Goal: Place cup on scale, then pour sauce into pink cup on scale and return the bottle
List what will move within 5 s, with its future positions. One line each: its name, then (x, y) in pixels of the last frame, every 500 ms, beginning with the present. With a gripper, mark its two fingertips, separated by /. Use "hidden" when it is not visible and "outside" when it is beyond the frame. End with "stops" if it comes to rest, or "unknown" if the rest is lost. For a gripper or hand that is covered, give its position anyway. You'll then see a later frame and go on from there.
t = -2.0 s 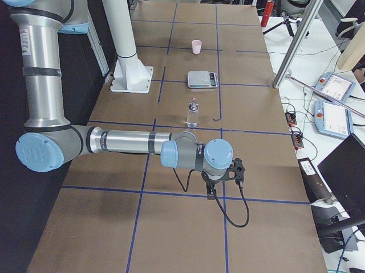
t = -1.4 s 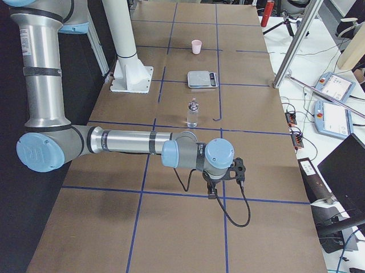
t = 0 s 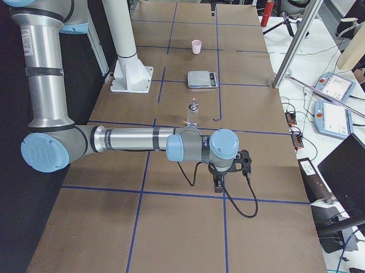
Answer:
pink cup: (196, 47) (196, 47) (196, 47) (196, 47) (196, 47) (196, 47) (199, 50) (203, 54) (204, 58) (203, 64) (202, 69)
robot's left gripper: (215, 12)/(214, 16) (203, 23)/(204, 26) (199, 31)/(200, 35) (198, 35)/(199, 40) (197, 38)/(197, 43) (197, 43)/(197, 46) (198, 43)/(198, 44) (202, 40)/(202, 40) (201, 58)/(202, 59) (199, 68)/(200, 68) (199, 69)/(199, 69)

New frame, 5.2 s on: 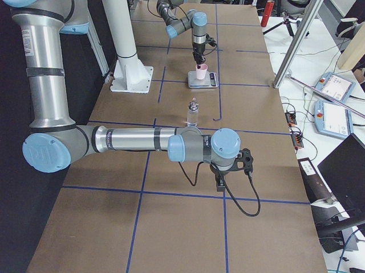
robot's left gripper: (199, 69)/(199, 69) (198, 68)/(199, 69) (198, 61)/(203, 66) (200, 45)/(205, 50) (210, 27)/(215, 31) (218, 14)/(220, 19) (222, 5)/(223, 11) stops
robot's right gripper: (217, 164)/(219, 185) (217, 164)/(219, 185) (217, 164)/(219, 185) (219, 141)/(219, 161) (201, 96)/(199, 113) (189, 78)/(184, 93) (181, 84)/(177, 96) (181, 96)/(179, 107) (185, 108)/(184, 120) (187, 110)/(186, 121) (188, 109)/(188, 121)

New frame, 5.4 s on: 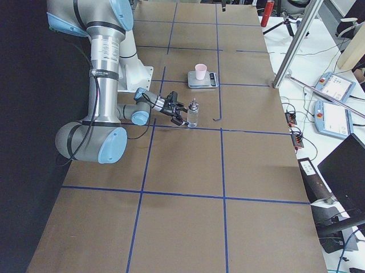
clear glass sauce bottle with metal spout: (193, 114) (193, 114) (193, 114) (194, 113) (197, 107) (200, 93) (204, 80) (205, 72) (208, 72) (209, 75) (209, 76)
robot's left gripper: (224, 5)/(224, 12) (224, 6)/(224, 12) (224, 5)/(224, 12) (223, 6)/(224, 12) (223, 6)/(224, 12) (223, 6)/(224, 13) (224, 5)/(224, 12) outside/(224, 7) outside/(219, 5) stops
robot's right gripper: (189, 113)/(188, 124) (192, 113)/(191, 123) (195, 112)/(194, 123) (198, 113)/(197, 123) (201, 109)/(201, 117) (204, 93)/(205, 100) (207, 81)/(209, 85) (211, 74)/(214, 71) (212, 76)/(215, 72) (213, 84)/(216, 78) (214, 84)/(217, 78)

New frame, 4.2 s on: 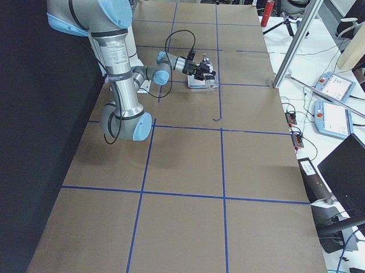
clear glass sauce bottle with metal spout: (209, 74) (209, 75) (210, 77) (210, 76) (209, 74) (209, 73) (208, 75) (207, 77) (206, 78) (207, 83) (206, 94)
robot's right gripper: (213, 81)/(216, 76) (214, 84)/(217, 78) (215, 84)/(218, 76) (214, 82)/(216, 73) (214, 79)/(216, 70) (213, 77)/(215, 67) (212, 77)/(214, 68) (210, 81)/(213, 73) (210, 80)/(212, 77) (211, 85)/(213, 87) (211, 98)/(211, 105)

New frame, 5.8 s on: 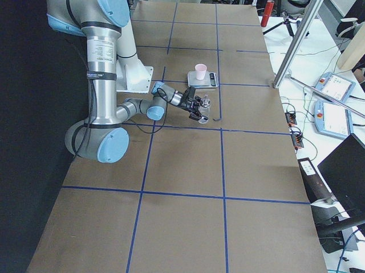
clear glass sauce bottle with metal spout: (204, 110) (203, 116) (202, 117) (201, 118) (201, 119) stops
robot's right gripper: (210, 113)/(208, 122) (209, 116)/(207, 125) (207, 119)/(205, 127) (206, 119)/(204, 127) (205, 117)/(203, 127) (204, 113)/(201, 125) (198, 116)/(196, 128) (193, 110)/(190, 121) (179, 101)/(175, 112) (178, 88)/(176, 100) (198, 99)/(200, 114)

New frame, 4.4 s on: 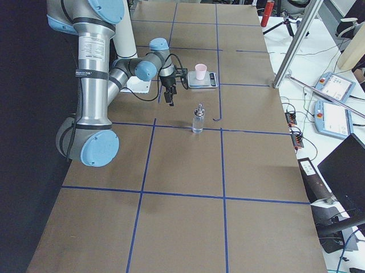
robot's left gripper: outside/(221, 4) outside/(220, 4) outside/(218, 5) outside/(215, 0) outside outside/(207, 0) stops
robot's right gripper: (176, 92)/(173, 103) (192, 91)/(193, 105) (208, 137)/(214, 154) (202, 169)/(209, 188) (203, 173)/(208, 193) (201, 174)/(205, 194) (201, 173)/(203, 193) (203, 173)/(205, 194) stops

